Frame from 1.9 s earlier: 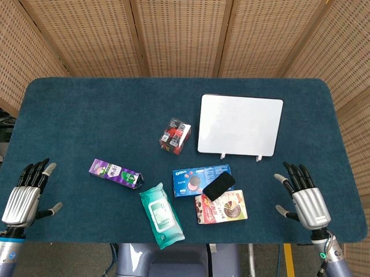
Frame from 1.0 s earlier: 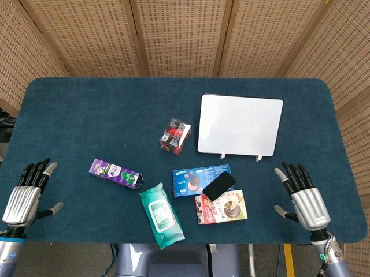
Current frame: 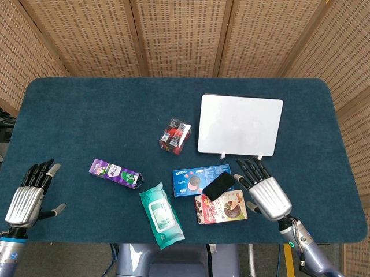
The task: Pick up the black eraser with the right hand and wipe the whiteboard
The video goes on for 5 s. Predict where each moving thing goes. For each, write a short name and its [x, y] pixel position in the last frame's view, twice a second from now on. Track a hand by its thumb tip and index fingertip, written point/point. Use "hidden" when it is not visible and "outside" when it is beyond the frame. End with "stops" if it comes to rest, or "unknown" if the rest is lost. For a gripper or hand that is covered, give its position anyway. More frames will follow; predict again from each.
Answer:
right robot hand: [247, 203]/[234, 175] [235, 203]/[221, 179] [230, 200]/[217, 178] [227, 198]/[215, 178] [224, 197]/[213, 178] [222, 197]/[208, 177] [221, 196]/[205, 177] [220, 196]/[205, 177] [220, 196]/[205, 179] [221, 196]/[204, 181] [222, 196]/[208, 182]

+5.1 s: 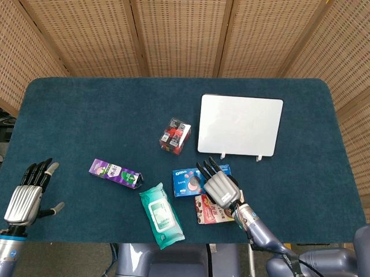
black eraser: [222, 189] [223, 186] [228, 177] [238, 161] [244, 145] [250, 135] [254, 128] stops
right robot hand: [223, 196]/[209, 182] [224, 193]/[210, 180] [229, 184]/[216, 170] [239, 168]/[228, 151] [247, 154]/[240, 134] [253, 143]/[247, 123] [255, 137]/[250, 117] [251, 136]/[246, 117] [251, 134]/[246, 115] stops

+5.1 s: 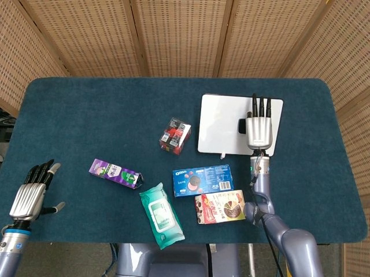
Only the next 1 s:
right robot hand: [254, 134]/[249, 115] [254, 134]/[250, 115] [253, 136]/[246, 104]

